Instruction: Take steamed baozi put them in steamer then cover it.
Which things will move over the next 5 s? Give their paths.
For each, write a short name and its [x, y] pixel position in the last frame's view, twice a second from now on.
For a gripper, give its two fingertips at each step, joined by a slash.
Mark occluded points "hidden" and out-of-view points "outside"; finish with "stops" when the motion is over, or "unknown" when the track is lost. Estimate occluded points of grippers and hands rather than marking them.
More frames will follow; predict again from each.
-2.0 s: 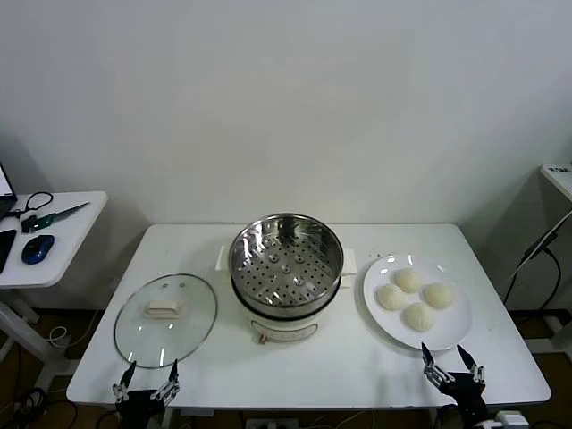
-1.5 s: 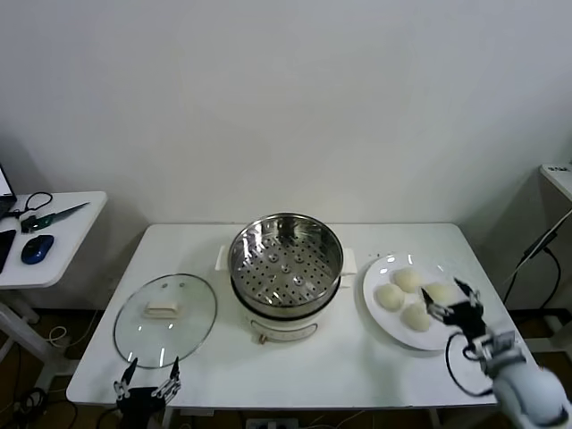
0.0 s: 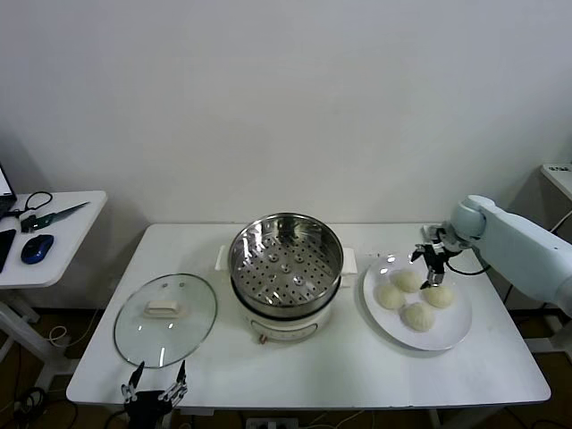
white steamed bun: [408, 280] [408, 280] [408, 266] [350, 233] [307, 221] [295, 240] [288, 244] stops
robot's right gripper: [414, 266]/[422, 293] [407, 271]/[412, 293] [402, 240]/[409, 261] [327, 195]/[348, 212] [292, 223]/[317, 229] [283, 242]/[307, 245] [276, 242]/[304, 246] [295, 220]/[327, 232] [392, 231]/[410, 263] [406, 268]/[414, 299] [396, 280]/[400, 309]

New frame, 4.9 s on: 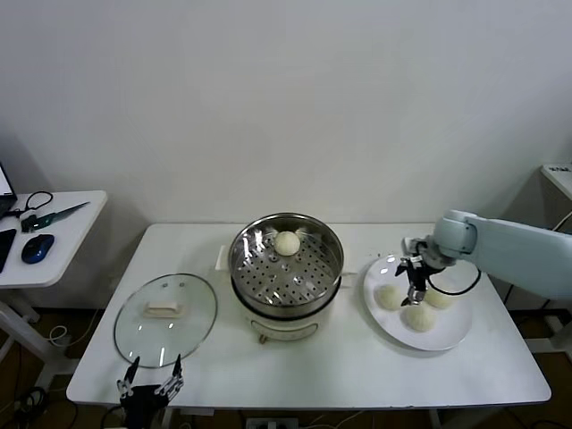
white steamed bun: [391, 297] [389, 296] [390, 283] [363, 228] [317, 234] [266, 258] [254, 265] stops
robot's left gripper: [139, 356]/[179, 353] [136, 354]/[176, 351] [138, 352]/[178, 349] [140, 347]/[180, 344] [136, 343]/[177, 340] stops
robot's right gripper: [398, 278]/[402, 308] [389, 283]/[391, 308] [388, 271]/[391, 293] [357, 207]/[362, 232] [280, 220]/[286, 245] [255, 250]/[260, 274] [258, 244]/[267, 274] [363, 234]/[375, 265] [429, 277]/[440, 310] [423, 297]/[431, 329] [420, 306]/[425, 330]

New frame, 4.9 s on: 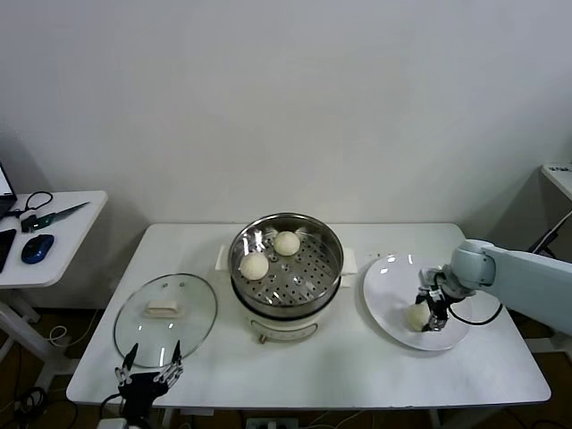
white steamed bun: [419, 316] [412, 280] [333, 224] [305, 267] [287, 294] stops
white steamed bun: hidden [438, 295] [438, 295] [438, 295] [438, 295] [438, 295] [438, 295] [438, 295] [438, 295] [437, 291] [404, 248]
robot's right gripper: [420, 307]/[426, 332] [404, 260]/[414, 283] [317, 221]/[341, 238] [280, 275]/[308, 280] [273, 292]/[302, 296] [295, 250]/[329, 262] [400, 228]/[422, 256] [443, 260]/[456, 290] [441, 277]/[451, 306] [440, 284]/[445, 305] [419, 229]/[424, 251]

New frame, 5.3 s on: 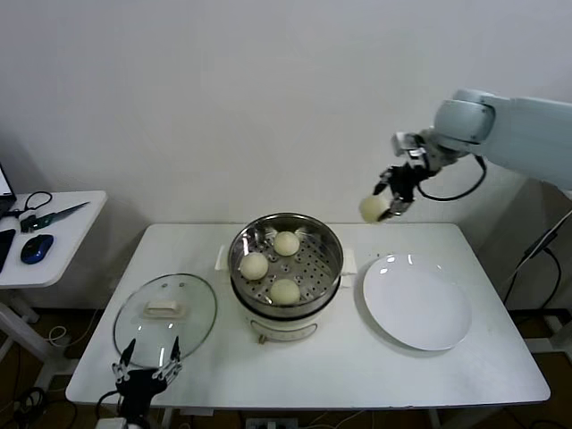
white steamed bun: [374, 209] [320, 244] [312, 259] stops
robot's left gripper: [135, 338]/[177, 335] [135, 336]/[177, 333] [133, 338]/[175, 335] [133, 337]/[175, 334] [128, 330]/[171, 328] [130, 312]/[173, 314] [115, 305]/[158, 311] [104, 299]/[137, 314] [134, 304]/[147, 320] [146, 296]/[155, 313] [151, 287]/[158, 302]
robot's right gripper: [371, 199]/[377, 224] [323, 234]/[329, 259] [314, 248]/[319, 271] [314, 248]/[322, 277] [317, 205]/[319, 237] [366, 163]/[345, 190] [406, 190]/[376, 206] [446, 302]/[414, 307] [454, 331]/[420, 333] [460, 341]/[425, 341] [459, 343]/[424, 342]

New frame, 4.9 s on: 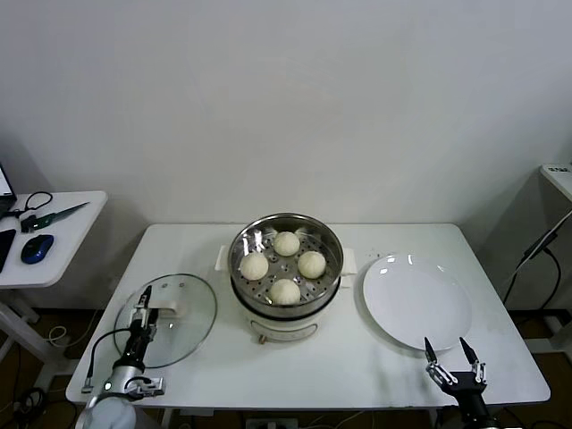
glass lid with white handle: [165, 320] [165, 320] [153, 296] [141, 272] [183, 246] [248, 235] [294, 249] [287, 257] stops
robot's left gripper: [150, 286]/[158, 304] [157, 294]/[160, 301] [153, 296]/[154, 297] [122, 257]/[124, 259] [161, 216]/[162, 218] [231, 205]/[232, 208] [278, 218]/[279, 220] [280, 228]/[280, 230] [275, 228]/[275, 231] [271, 227]/[273, 238] [269, 222]/[280, 247]
robot's right gripper: [459, 343]/[424, 343] [457, 339]/[422, 339] [456, 338]/[421, 337] [460, 336]/[423, 335] [453, 330]/[417, 331] [453, 327]/[416, 329] [452, 326]/[416, 327] [458, 328]/[421, 329] [458, 327]/[421, 328] [455, 324]/[418, 325] [452, 321]/[415, 322]

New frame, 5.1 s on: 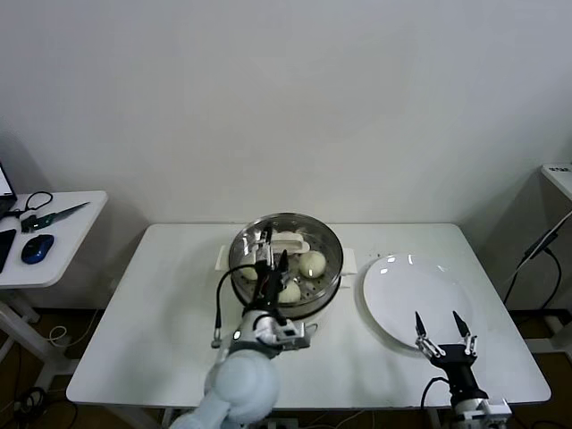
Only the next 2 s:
robot's left gripper: [269, 223]/[283, 250] [191, 229]/[229, 246] [146, 282]/[187, 286] [139, 309]/[179, 310] [137, 316]/[176, 315]

